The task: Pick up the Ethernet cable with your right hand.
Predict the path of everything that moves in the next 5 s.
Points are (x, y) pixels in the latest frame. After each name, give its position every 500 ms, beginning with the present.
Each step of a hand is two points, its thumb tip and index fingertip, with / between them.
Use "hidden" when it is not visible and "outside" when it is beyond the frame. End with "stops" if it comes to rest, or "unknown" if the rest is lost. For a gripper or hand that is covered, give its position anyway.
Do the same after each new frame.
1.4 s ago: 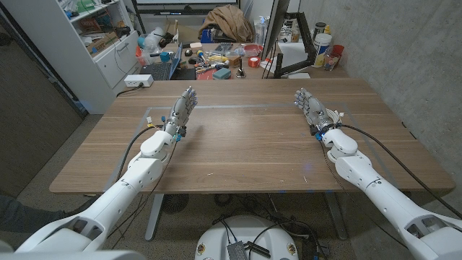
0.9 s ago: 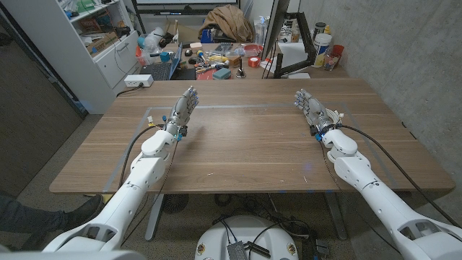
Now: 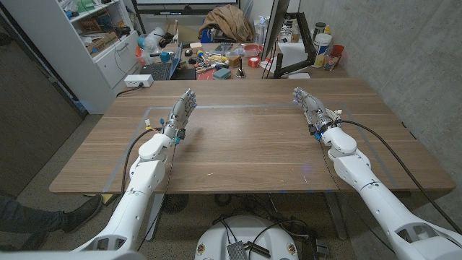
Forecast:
right robot hand: (300, 95)/(298, 87) (300, 94)/(298, 87) (299, 94)/(297, 86) (300, 93)/(297, 85) (301, 91)/(299, 83) (303, 89)/(300, 81) (303, 88)/(301, 80) (303, 87)/(302, 79) stops

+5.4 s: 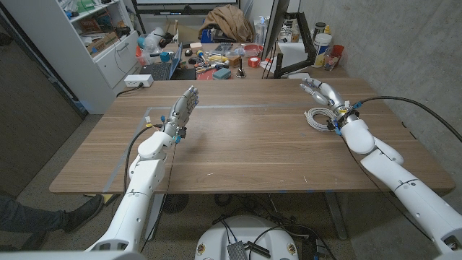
right robot hand: (300, 84)/(304, 79) (300, 86)/(304, 80) (300, 87)/(304, 81) (299, 90)/(303, 83) (298, 92)/(302, 84) (297, 94)/(301, 86) (298, 95)/(301, 87) (298, 97)/(301, 88) (299, 100)/(302, 89) (298, 103)/(302, 91) (299, 105)/(304, 92)

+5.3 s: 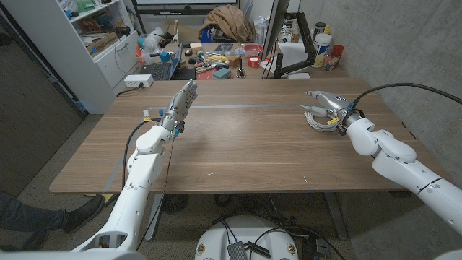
right robot hand: (300, 105)/(305, 93) (300, 108)/(305, 95) (301, 111)/(306, 96) (301, 113)/(306, 99) (301, 115)/(307, 101) (302, 117)/(308, 104) (303, 118)/(308, 105) (303, 119)/(309, 107) (304, 120)/(311, 109) (307, 121)/(313, 112) (309, 123)/(314, 116)

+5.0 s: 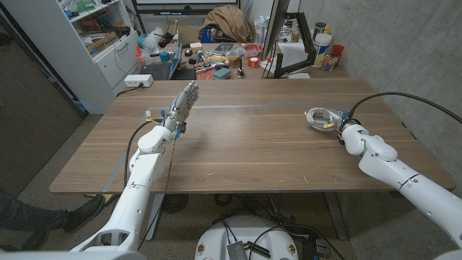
coiled white Ethernet cable: (323, 119) (323, 119) (323, 119) (323, 119) (324, 119) (324, 118) (325, 118) (325, 118) (324, 116) (325, 110) (326, 104)
right robot hand: (309, 123)/(314, 116) (310, 125)/(315, 118) (310, 127)/(315, 120) (312, 127)/(316, 120) (314, 128)/(316, 121) (316, 127)/(318, 121) (318, 126)/(318, 121) (318, 126)/(318, 121) (318, 123)/(318, 118) (319, 118)/(320, 112) (320, 112)/(321, 107)

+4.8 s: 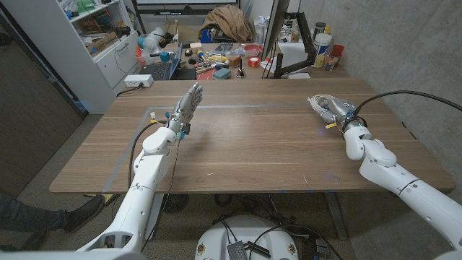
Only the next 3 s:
coiled white Ethernet cable: (326, 106) (327, 101) (326, 97) (328, 93) (329, 90) (328, 86) (327, 85)
right robot hand: (319, 114)/(320, 109) (320, 109)/(322, 104) (320, 105)/(322, 100) (322, 102)/(324, 96) (323, 98)/(326, 92) (323, 95)/(325, 89) (322, 94)/(324, 88)

